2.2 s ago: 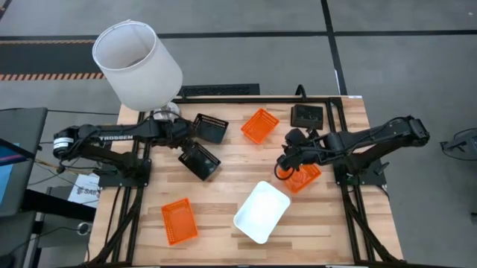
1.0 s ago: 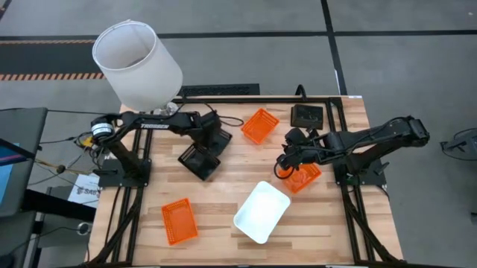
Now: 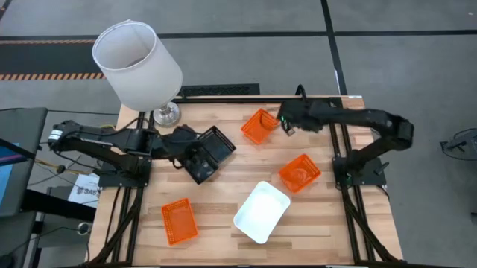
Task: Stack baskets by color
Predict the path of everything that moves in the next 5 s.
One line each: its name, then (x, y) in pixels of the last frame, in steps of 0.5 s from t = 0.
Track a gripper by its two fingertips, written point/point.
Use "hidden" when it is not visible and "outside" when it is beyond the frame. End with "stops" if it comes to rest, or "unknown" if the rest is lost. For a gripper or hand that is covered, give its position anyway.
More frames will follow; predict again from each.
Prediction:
black plastic basket: (306, 117) (306, 117) (304, 119) (292, 129) (284, 134) stops
orange plastic basket: (260, 126) (260, 126) (260, 126) (259, 126) (255, 126) (255, 126) (255, 126) (253, 125) stops
robot's left gripper: (206, 145)/(211, 152) (231, 111)/(236, 115) (241, 122)/(241, 123) (241, 125)/(241, 125) (254, 134)/(254, 134) (261, 134)/(261, 134) (256, 135)/(256, 135) (240, 112)/(240, 112) (262, 118)/(262, 118) (263, 131)/(263, 131) (261, 138)/(261, 138)
robot's right gripper: (302, 114)/(307, 111) (326, 105)/(329, 105) (319, 113)/(319, 113) (299, 124)/(299, 124) (310, 120)/(310, 120) (318, 124)/(318, 124) (319, 122)/(320, 121) (314, 125)/(315, 125) (318, 122)/(318, 122) (315, 119)/(315, 119) (313, 124)/(313, 124)

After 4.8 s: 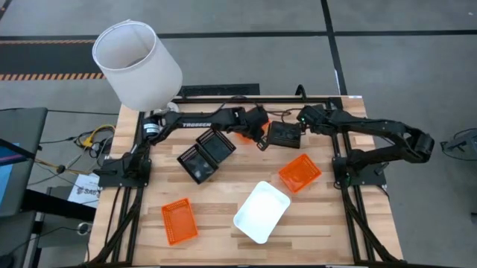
black plastic basket: (284, 135) (284, 135) (281, 135) (278, 135) (277, 136) (279, 136) (268, 137) (258, 139) stops
orange plastic basket: (251, 124) (250, 124) (248, 119) (246, 115) stops
robot's left gripper: (263, 134)/(263, 134) (257, 134)/(257, 134) (260, 130)/(260, 130) (263, 129)/(263, 129) (261, 133)/(261, 133) (264, 137)/(264, 137) (258, 128)/(258, 128) (254, 123)/(254, 123) (213, 135)/(213, 135) (179, 150)/(187, 156) (179, 144)/(186, 149)
robot's right gripper: (314, 124)/(314, 124) (313, 124)/(313, 124) (310, 126)/(310, 126) (299, 130)/(299, 130) (289, 131)/(289, 131) (286, 124)/(286, 124) (287, 131)/(287, 131) (290, 143)/(290, 143) (285, 139)/(286, 138) stops

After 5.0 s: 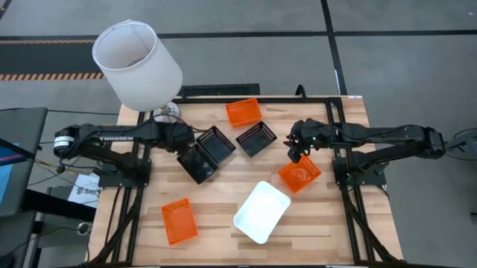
black plastic basket: (198, 164) (198, 164) (198, 162) (204, 147) (213, 139) (216, 142) (214, 145) (213, 149) stops
robot's left gripper: (179, 144)/(186, 149) (184, 150)/(189, 155) (186, 157)/(186, 158) (187, 146)/(187, 146) (204, 128)/(204, 128) (204, 138)/(204, 138) (199, 141)/(202, 145) (203, 129)/(208, 135) (205, 133)/(205, 133) (204, 137)/(204, 137) (236, 125)/(239, 129)

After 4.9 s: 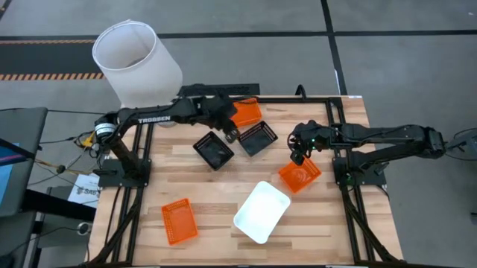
black plastic basket: (257, 138) (257, 138) (254, 134) (252, 129) (241, 124) (227, 119) (222, 130) (220, 135) (216, 137) (214, 141) (215, 147)
robot's left gripper: (235, 124)/(237, 127) (240, 129)/(245, 135) (240, 138)/(244, 141) (249, 131)/(249, 131) (225, 117)/(225, 117) (217, 130)/(217, 130) (215, 142)/(215, 142) (214, 148)/(214, 148) (216, 148)/(216, 148) (210, 152)/(210, 152) (210, 160)/(210, 160)

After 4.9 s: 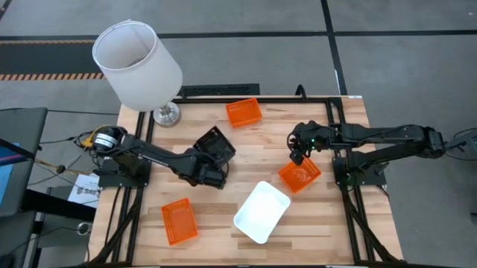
robot's left gripper: (212, 159)/(212, 159) (208, 159)/(208, 159) (209, 160)/(209, 160) (212, 160)/(212, 160) (212, 160)/(212, 160) (212, 157)/(212, 157) (212, 158)/(212, 158) (210, 159)/(211, 159) (208, 156)/(212, 153) (213, 160)/(216, 157) (208, 142)/(212, 140)

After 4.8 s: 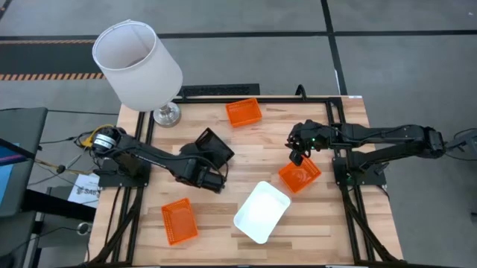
orange plastic basket: (180, 221) (180, 221) (180, 221) (180, 221) (180, 221) (180, 221) (192, 214) (208, 184) (225, 142) (242, 100) (241, 103)
robot's left gripper: (207, 152)/(211, 149) (214, 133)/(219, 133) (202, 159)/(206, 162) (187, 191)/(191, 195) (180, 197)/(183, 203) (175, 199)/(179, 208) (180, 206)/(181, 206) (193, 178)/(193, 178) (210, 128)/(210, 128) (230, 106)/(230, 106) (229, 111)/(229, 111)

